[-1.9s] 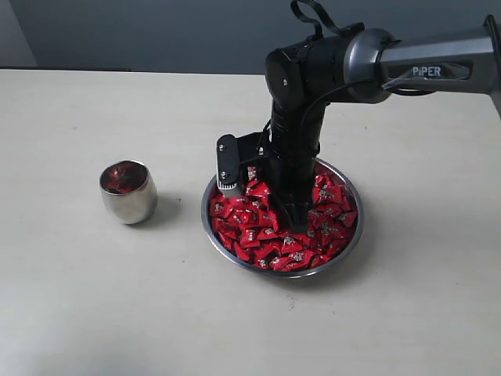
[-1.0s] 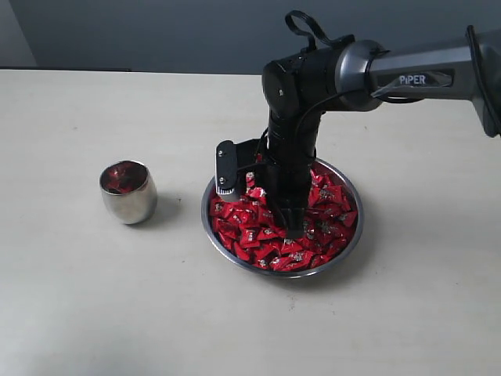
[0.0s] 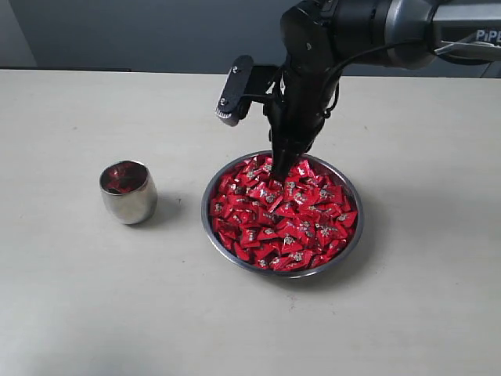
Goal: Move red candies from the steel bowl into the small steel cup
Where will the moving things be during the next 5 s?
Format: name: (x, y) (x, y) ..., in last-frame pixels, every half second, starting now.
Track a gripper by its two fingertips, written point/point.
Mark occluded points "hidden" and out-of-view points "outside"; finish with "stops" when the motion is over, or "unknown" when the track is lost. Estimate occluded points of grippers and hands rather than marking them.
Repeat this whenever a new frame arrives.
red wrapped candy: (278, 177) (218, 159) (157, 149) (121, 148) (122, 157) (121, 167) (124, 183) (125, 187) stops
robot's right gripper: (287, 156)/(290, 146) (222, 105)/(229, 97) (133, 107)/(142, 103) (111, 146)/(120, 140) (116, 156)/(125, 150) (118, 166)/(126, 160) (113, 170)/(133, 155) (135, 117)/(135, 117) (177, 75)/(178, 75) (282, 121)/(282, 121) (308, 206)/(308, 206)

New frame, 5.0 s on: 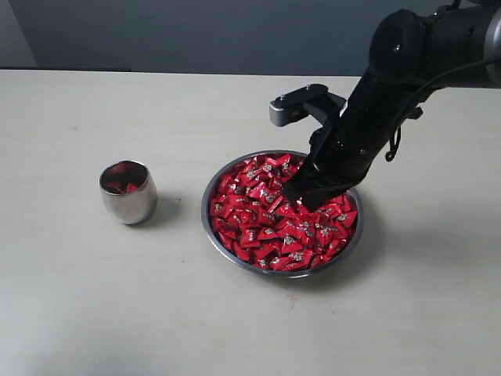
red wrapped candy: (303, 230) hidden hidden hidden hidden hidden hidden hidden hidden hidden (119, 168)
robot's right gripper: (308, 206)/(308, 206) (298, 238)/(298, 238) (291, 246)/(308, 231) (298, 237)/(316, 220) (297, 249)/(315, 232) (301, 247)/(311, 238) (290, 211)/(300, 202) (246, 141)/(258, 134) (139, 130)/(151, 122) (119, 173)/(130, 164) (117, 167)/(128, 158)

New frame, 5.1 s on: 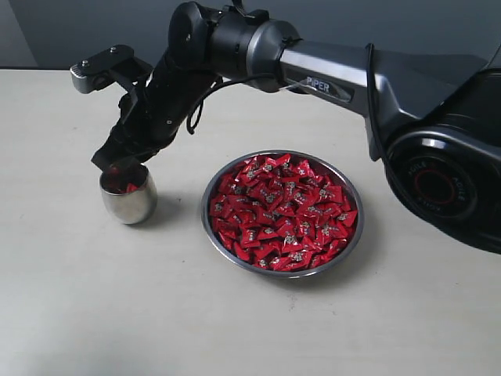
red wrapped candy: (119, 168) (132, 183) stops
robot's right gripper: (117, 167)/(128, 158) (111, 168)/(128, 156) (156, 100)/(156, 100) (200, 43)/(200, 43) (281, 82)/(281, 82) (355, 124)/(355, 124) (328, 159)/(328, 159) (329, 188)/(329, 188) (325, 192)/(325, 177) (325, 204)/(326, 189) (325, 208)/(325, 194)

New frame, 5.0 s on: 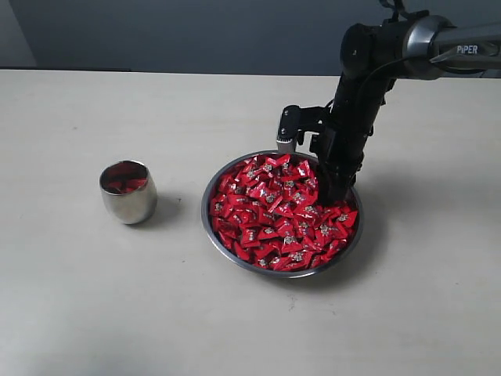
red wrapped candy: hidden hidden hidden (292, 157) (230, 140) (175, 156) (120, 172) (120, 168) (128, 178) stops
robot's right gripper: (325, 208)/(325, 194) (325, 209)/(325, 201) (322, 191)/(323, 183) (295, 161)/(298, 153) (210, 129)/(215, 121) (134, 108)/(142, 102) (106, 169)/(114, 162) (105, 165)/(113, 158) (105, 172)/(123, 155) (127, 126)/(127, 126) (210, 41)/(210, 41)

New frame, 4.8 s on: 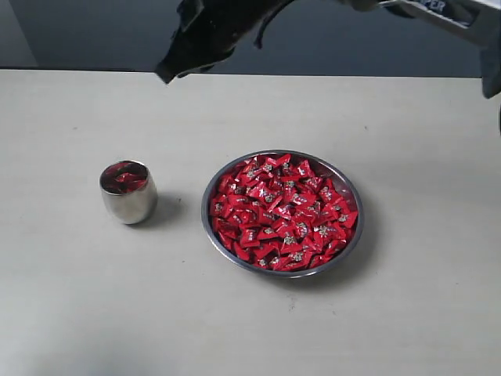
red wrapped candy: (304, 200) (304, 200) (304, 200) hidden hidden hidden hidden hidden (294, 195) (267, 130) (228, 76)
robot's right gripper: (174, 73)/(175, 73) (282, 91)/(283, 91) (319, 162)/(319, 162) (302, 202)/(302, 202) (297, 213)/(320, 200) (302, 218)/(325, 205) (296, 214)/(319, 202) (300, 220)/(316, 211) (304, 218)/(315, 212) (290, 164)/(301, 158) (212, 70)/(224, 66)

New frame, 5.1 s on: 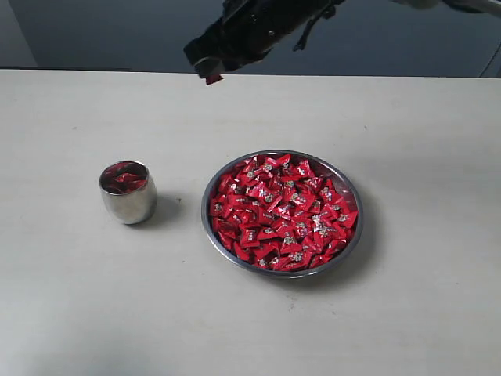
red wrapped candy: (211, 74) (132, 144) (121, 174) stops
robot's right gripper: (194, 76)/(205, 72) (117, 146)/(127, 138) (108, 172)/(118, 164) (107, 174)/(117, 166) (101, 176)/(120, 159) (102, 176)/(121, 158) (123, 155)/(134, 144) (147, 103)/(147, 103) (188, 31)/(188, 31) (260, 71)/(260, 71) (340, 144)/(340, 144)

